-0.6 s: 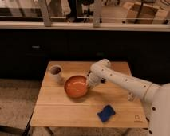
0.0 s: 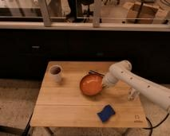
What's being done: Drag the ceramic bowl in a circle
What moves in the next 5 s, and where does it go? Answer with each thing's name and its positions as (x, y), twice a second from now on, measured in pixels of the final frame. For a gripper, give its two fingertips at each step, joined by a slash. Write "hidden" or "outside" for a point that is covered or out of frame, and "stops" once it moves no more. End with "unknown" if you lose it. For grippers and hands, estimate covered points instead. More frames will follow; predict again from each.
orange ceramic bowl: (92, 85) (94, 93) (94, 99) (83, 99) (78, 96) (81, 89) (89, 85) (97, 90) (97, 97) (89, 103) (80, 101)
robot's right gripper: (104, 89)/(103, 89) (109, 98)/(108, 97) (106, 107)/(105, 107) (94, 107)/(93, 107) (85, 97)/(84, 97) (89, 90)/(88, 90) (101, 88)/(100, 88) (110, 96)/(109, 95) (111, 106)/(110, 105) (100, 110)/(99, 109) (93, 107)/(92, 107)

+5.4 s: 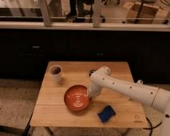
orange ceramic bowl: (77, 98) (78, 88) (87, 84) (95, 87) (95, 93) (87, 99) (77, 98) (79, 88) (88, 83) (98, 87) (99, 95)
robot's right gripper: (89, 100)/(88, 100) (88, 89)/(87, 89) (100, 87)/(99, 87) (107, 92)/(106, 92) (108, 101)/(107, 101) (98, 106)/(96, 105) (89, 100)/(88, 100) (91, 90)/(90, 89) (101, 87)/(100, 87) (110, 94)/(109, 93) (113, 105)/(112, 105)

